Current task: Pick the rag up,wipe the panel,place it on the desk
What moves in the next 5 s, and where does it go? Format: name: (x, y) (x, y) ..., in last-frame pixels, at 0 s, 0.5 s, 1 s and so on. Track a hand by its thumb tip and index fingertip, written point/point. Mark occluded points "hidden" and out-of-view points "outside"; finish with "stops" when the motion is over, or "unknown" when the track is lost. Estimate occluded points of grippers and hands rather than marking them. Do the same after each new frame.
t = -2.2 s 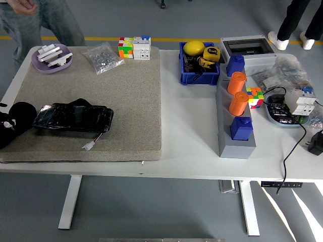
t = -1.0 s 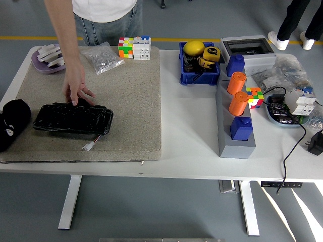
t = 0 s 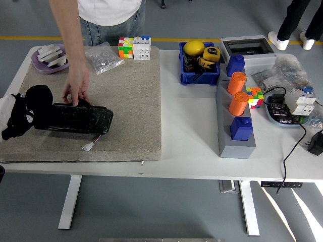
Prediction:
black rag: (28, 110) (47, 113) (74, 119) (92, 122) (99, 123) (76, 119) (50, 117) (30, 117) (23, 115) (47, 114) (81, 120)
left hand (five-fingered robot hand): (34, 116)/(30, 105) (52, 120)/(48, 108) (78, 126)/(76, 113) (96, 129)/(95, 116) (103, 130)/(102, 117) (80, 127)/(78, 114) (55, 124)/(51, 112) (36, 123)/(30, 111) (28, 121)/(22, 109) (52, 121)/(49, 108) (85, 127)/(84, 114)

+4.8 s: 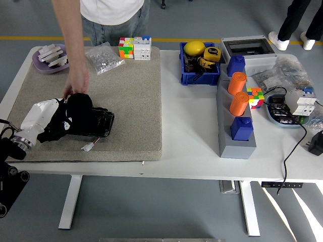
black rag: (67, 117) (102, 125) (106, 125) (87, 120) (64, 116) (42, 114) (26, 116) (34, 113) (64, 115) (90, 120) (98, 122)
left hand (five-fingered robot hand): (72, 124)/(69, 111) (106, 133)/(106, 119) (109, 133)/(110, 120) (91, 127)/(89, 114) (69, 123)/(65, 111) (46, 120)/(41, 108) (29, 122)/(23, 110) (40, 120)/(35, 108) (69, 122)/(66, 110) (95, 127)/(94, 114) (102, 129)/(102, 116)

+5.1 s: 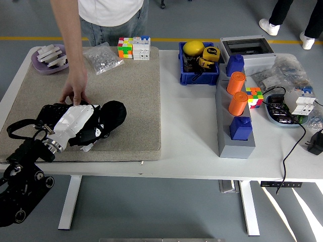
black rag: (100, 123) (82, 119) (59, 117) (38, 116) (24, 116) (17, 115) (17, 122) stops
glossy black panel with wire connector: (75, 119) (74, 120) (72, 120) (72, 120) (73, 117) (76, 112) stops
left hand (five-fingered robot hand): (104, 130)/(104, 117) (86, 126)/(85, 113) (63, 123)/(60, 111) (42, 122)/(37, 110) (26, 122)/(20, 110) (20, 122)/(14, 110) (21, 128)/(14, 115) (18, 128)/(9, 106) (25, 110)/(10, 84) (22, 96)/(14, 74) (7, 89)/(19, 75)
hand (human hand) on the right: (76, 106)/(91, 103) (76, 106)/(89, 103) (75, 107)/(90, 104) (74, 106)/(91, 104) (74, 98)/(89, 99) (74, 79)/(83, 87) outside outside outside outside outside

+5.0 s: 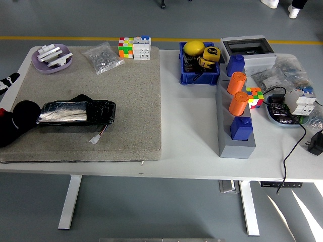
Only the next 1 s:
left hand (five-fingered robot hand): (7, 89)/(19, 75) (1, 87)/(13, 73) (2, 90)/(12, 74)

